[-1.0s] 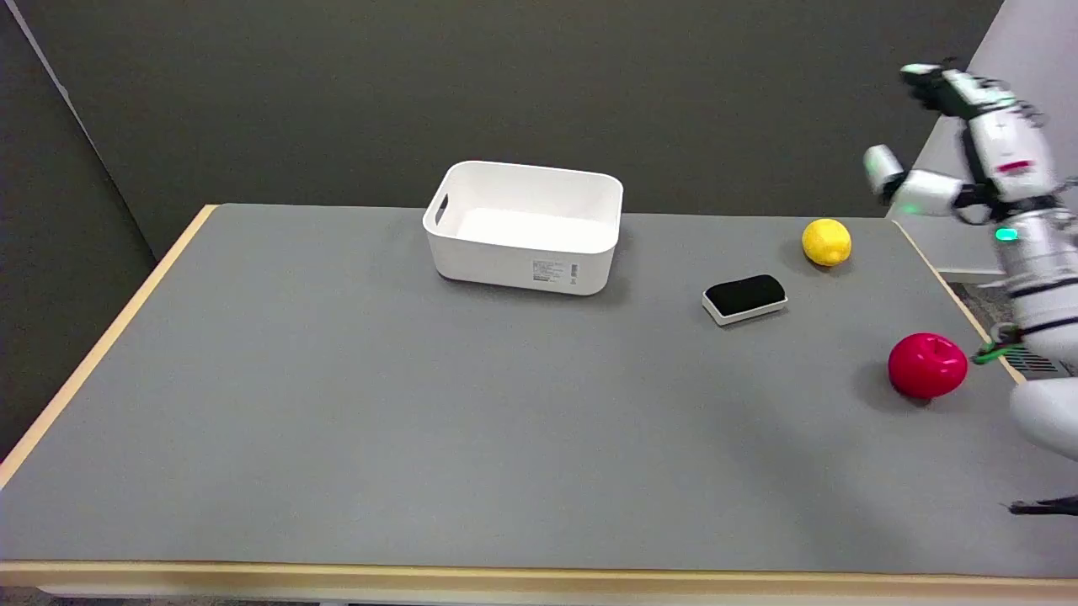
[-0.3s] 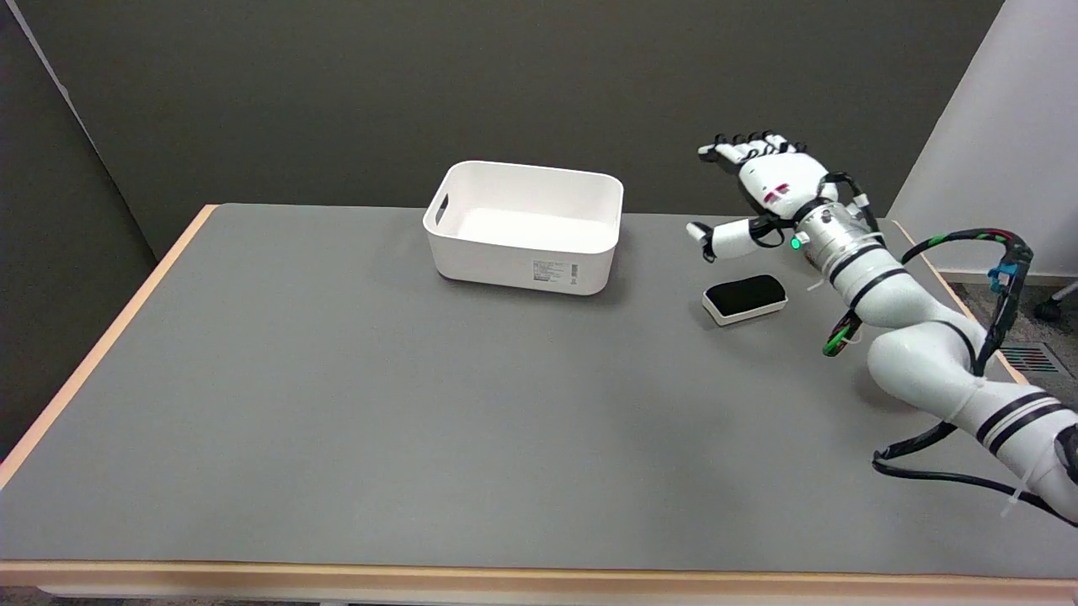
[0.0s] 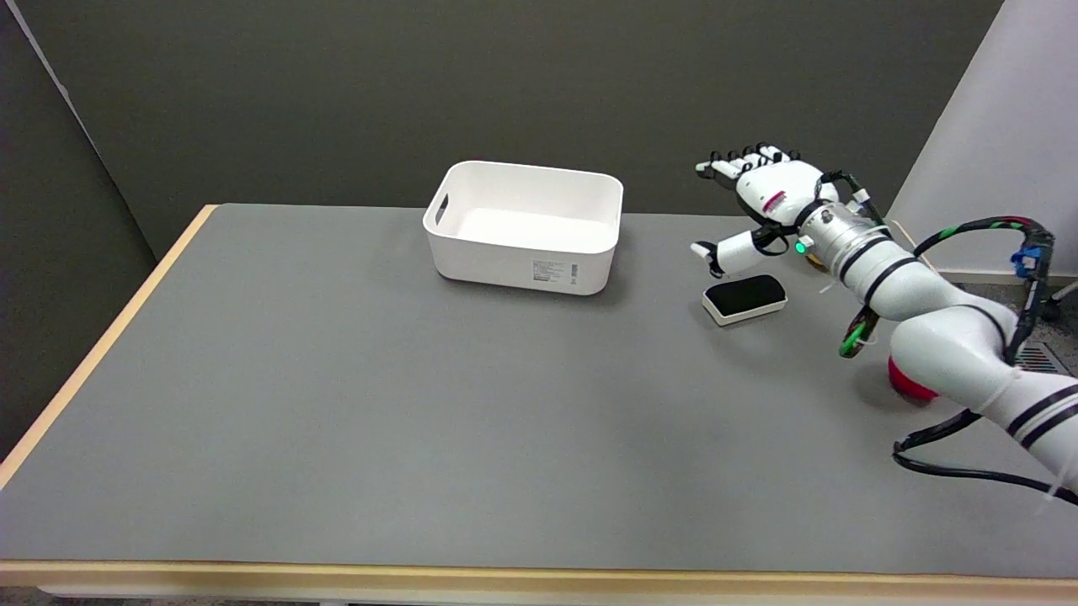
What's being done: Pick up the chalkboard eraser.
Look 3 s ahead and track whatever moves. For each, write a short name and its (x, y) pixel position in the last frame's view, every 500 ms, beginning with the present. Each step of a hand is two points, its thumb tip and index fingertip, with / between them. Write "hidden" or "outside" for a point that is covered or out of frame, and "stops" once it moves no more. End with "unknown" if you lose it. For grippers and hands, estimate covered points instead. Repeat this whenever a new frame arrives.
white robot hand: (692, 246)/(697, 168) (715, 285)/(709, 207) (736, 315)/(722, 239) (752, 331)/(734, 254) (746, 327)/(729, 252) (744, 327)/(731, 259) (743, 330)/(736, 269)

